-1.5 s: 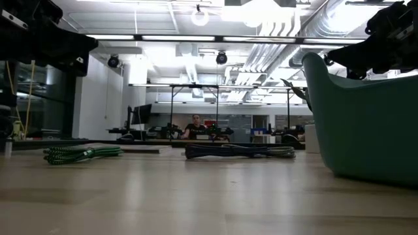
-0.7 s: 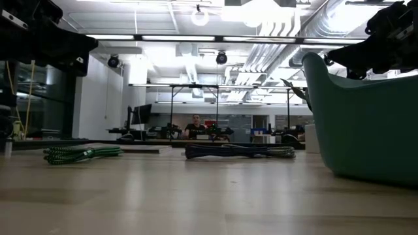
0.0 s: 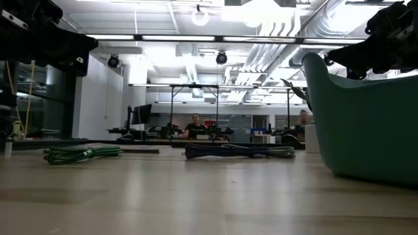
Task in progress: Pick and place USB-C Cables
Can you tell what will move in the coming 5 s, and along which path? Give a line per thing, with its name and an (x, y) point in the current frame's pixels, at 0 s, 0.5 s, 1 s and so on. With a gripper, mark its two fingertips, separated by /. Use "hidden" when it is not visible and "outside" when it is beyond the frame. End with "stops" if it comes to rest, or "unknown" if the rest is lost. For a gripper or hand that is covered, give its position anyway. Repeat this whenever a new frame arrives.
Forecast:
robot's right gripper: (327, 56)/(327, 56) (327, 56)/(327, 56) (327, 56)/(327, 56) (327, 56)/(327, 56) (327, 56)/(327, 56) (327, 56)/(327, 56) (327, 56)/(327, 56) (327, 56)/(327, 56) (327, 56)/(327, 56) (328, 36)/(328, 36) (300, 34)/(297, 46)

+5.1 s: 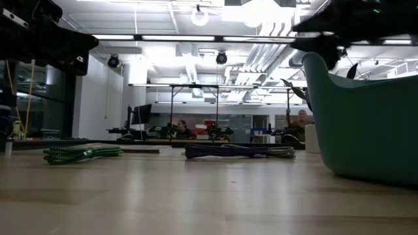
black-and-white braided cable: (259, 151) (259, 151) (259, 151) (259, 151) (259, 151) (262, 142) (238, 104) (218, 65) (210, 47) (172, 15) (156, 14)
robot's left gripper: (99, 43)/(99, 43) (99, 44)/(99, 44) (99, 44)/(99, 44) (99, 44)/(99, 44) (99, 44)/(99, 44) (99, 44)/(99, 44) (99, 43)/(99, 43) (103, 35)/(102, 34) (115, 38)/(109, 27) (139, 41)/(132, 24) (170, 37)/(165, 20)
robot's right gripper: (287, 30)/(286, 43) (241, 89)/(249, 94) (238, 143)/(247, 141) (242, 153)/(252, 151) (244, 154)/(253, 152) (252, 148)/(253, 148) (220, 103)/(220, 103) (210, 54)/(210, 54) (206, 35)/(206, 36) (161, 7)/(161, 7) outside

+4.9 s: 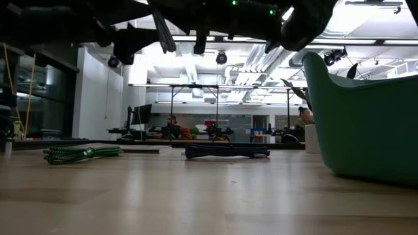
black-and-white braided cable: (156, 14) (156, 13) (160, 15) (188, 17) (247, 11) (306, 5) hidden hidden hidden hidden hidden
robot's left gripper: (165, 36)/(160, 19) (177, 45)/(177, 34) (177, 36)/(175, 30) (157, 41)/(153, 29) (142, 38)/(139, 29) (133, 37)/(130, 28) stops
robot's right gripper: outside/(151, 0) outside outside/(150, 0) (182, 12)/(182, 12) (262, 8)/(262, 8) outside outside outside outside outside outside

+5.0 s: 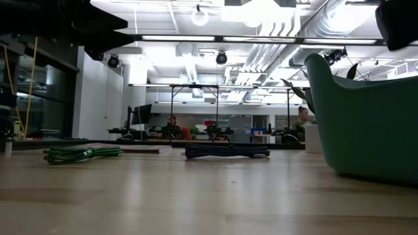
dark blue cable: (227, 151) (227, 151) (227, 151) (227, 151) (227, 151) (216, 140) (206, 128) (196, 96) (186, 52) (199, 43) (225, 31)
robot's left gripper: (133, 39)/(130, 29) (133, 39)/(130, 29) (133, 38)/(130, 30) (133, 39)/(130, 30) (133, 36)/(130, 27) (133, 33)/(130, 23) (133, 31)/(131, 20) (134, 32)/(131, 22) (134, 33)/(131, 22) (134, 34)/(131, 23) (134, 37)/(131, 27)
robot's right gripper: outside outside/(369, 8) (245, 68)/(247, 74) (232, 111)/(232, 111) (228, 131)/(227, 130) (234, 165)/(231, 161) (228, 159)/(228, 158) (175, 87)/(175, 87) (182, 50)/(182, 51) (182, 48)/(182, 48) (221, 31)/(221, 31)

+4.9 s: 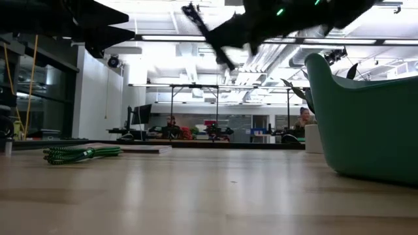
dark blue cable: (209, 37) (287, 10) (380, 5) hidden hidden hidden hidden hidden (375, 74) hidden hidden
green plastic bin: (385, 123) (385, 123) (385, 123) (385, 107) (375, 97) (364, 87) (366, 100) (367, 112) (369, 124) stops
robot's left gripper: (134, 34)/(131, 23) (134, 34)/(131, 23) (134, 34)/(131, 23) (133, 37)/(131, 27) (133, 37)/(131, 27) (134, 37)/(131, 27) (133, 41)/(131, 31) (133, 42)/(132, 32) (133, 42)/(131, 34) (133, 44)/(132, 35) (133, 45)/(132, 37)
robot's right gripper: (206, 37)/(206, 37) (288, 13)/(287, 13) outside outside outside outside outside outside outside outside outside

